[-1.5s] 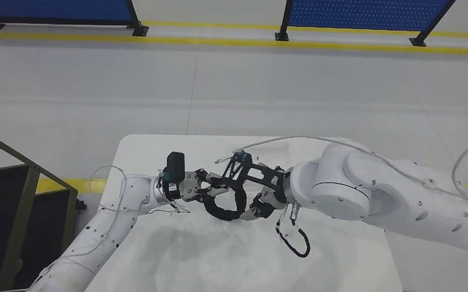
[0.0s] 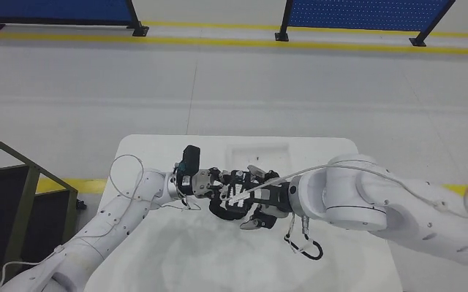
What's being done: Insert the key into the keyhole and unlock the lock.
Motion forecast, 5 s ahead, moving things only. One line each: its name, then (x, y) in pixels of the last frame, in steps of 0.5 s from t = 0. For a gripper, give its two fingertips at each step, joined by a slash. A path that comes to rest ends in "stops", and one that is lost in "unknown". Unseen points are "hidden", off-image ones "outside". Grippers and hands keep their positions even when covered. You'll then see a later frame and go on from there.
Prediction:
black fabric-covered chain lock: (230, 201) (231, 202) (233, 203) (236, 205) (238, 206) (239, 207) (241, 209) (240, 209) (240, 209) (241, 213) (243, 217)
robot's left gripper: (240, 178)/(240, 179) (242, 179)/(242, 180) (242, 186)/(242, 187) (246, 191)/(246, 192) (250, 192)/(250, 193) (251, 194)/(251, 194) (253, 195)/(253, 196) (253, 195)/(253, 196) (251, 195)/(251, 195) (251, 194)/(251, 195) (246, 191)/(246, 192)
robot's right gripper: (243, 232)/(251, 172) (239, 229)/(247, 169) (258, 219)/(253, 161) (251, 202)/(249, 188) (249, 200)/(248, 190) (245, 200)/(247, 190) (247, 195)/(249, 191) (240, 206)/(264, 171) (243, 220)/(266, 172) (251, 193)/(252, 191) (247, 196)/(252, 189)

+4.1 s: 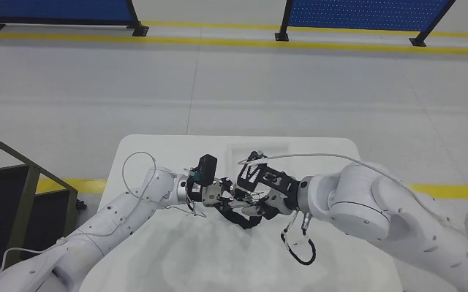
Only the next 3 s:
black fabric-covered chain lock: (240, 210) (241, 214) (243, 218) (242, 222) (238, 224) stops
silver key with key ring: (248, 196) (248, 194) (249, 192) (243, 212) (243, 233) (243, 245) (243, 245)
robot's left gripper: (251, 195)/(251, 195) (250, 194)/(250, 194) (243, 191)/(243, 191) (233, 212)/(233, 213) (232, 205)/(230, 230) (219, 136)/(216, 182) (216, 96)/(219, 146)
robot's right gripper: (242, 217)/(263, 174) (251, 192)/(251, 191) (245, 201)/(257, 183) (250, 209)/(278, 168) (247, 202)/(272, 161) (256, 175)/(271, 133) (268, 147)/(285, 101)

